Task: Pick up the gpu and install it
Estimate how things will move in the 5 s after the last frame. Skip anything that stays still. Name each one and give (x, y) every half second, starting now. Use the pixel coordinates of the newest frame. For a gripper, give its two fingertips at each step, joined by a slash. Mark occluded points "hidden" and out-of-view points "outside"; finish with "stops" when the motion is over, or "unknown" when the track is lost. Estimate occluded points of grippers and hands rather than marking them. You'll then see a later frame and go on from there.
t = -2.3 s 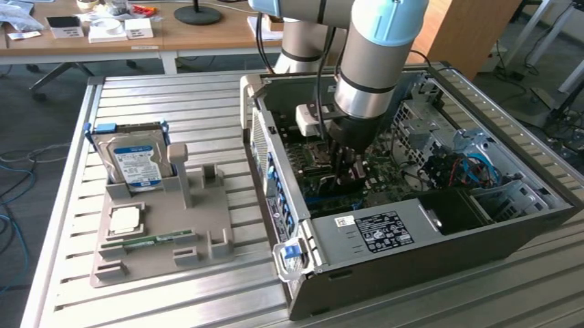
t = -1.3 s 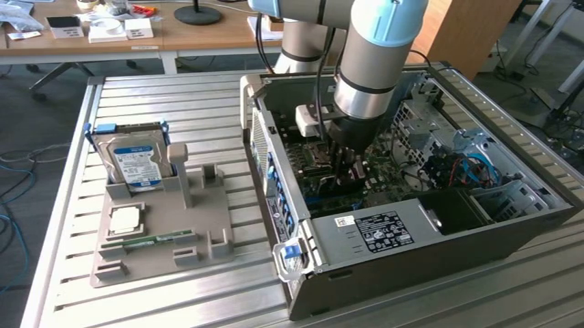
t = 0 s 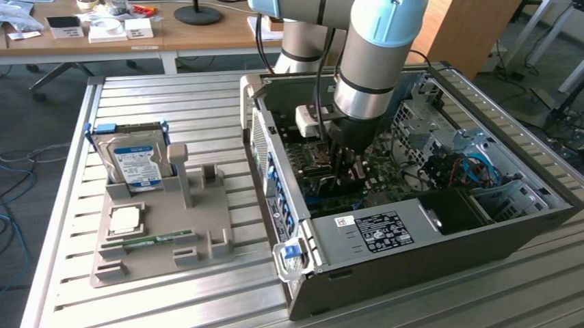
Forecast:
gripper: (333, 181)/(336, 188) (332, 178)/(337, 190) (330, 173)/(339, 193) (330, 170)/(340, 195) (330, 170)/(340, 195) (330, 169)/(341, 194) (331, 167)/(342, 192) (331, 165)/(342, 190) (332, 163)/(343, 188) stops

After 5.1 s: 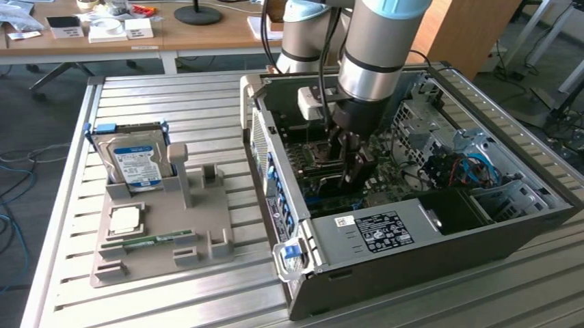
gripper: (333, 160)/(344, 185) (333, 158)/(345, 183) (334, 156)/(345, 181) (334, 155)/(346, 180) (335, 152)/(347, 178) (335, 150)/(348, 175) (336, 147)/(349, 172) (337, 144)/(350, 170) stops

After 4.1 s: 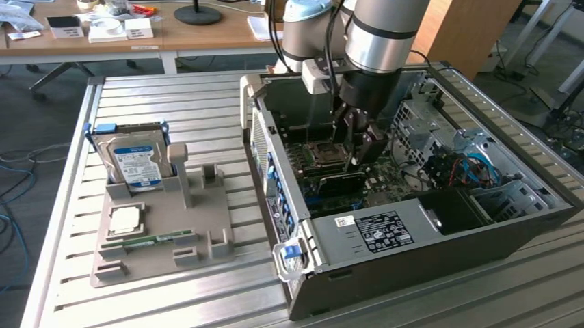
gripper: (337, 143)/(350, 169) (337, 143)/(350, 168) (338, 142)/(350, 168) (338, 142)/(350, 168) (338, 142)/(350, 168) (339, 145)/(349, 166) (340, 150)/(346, 163) (342, 154)/(344, 159) stops

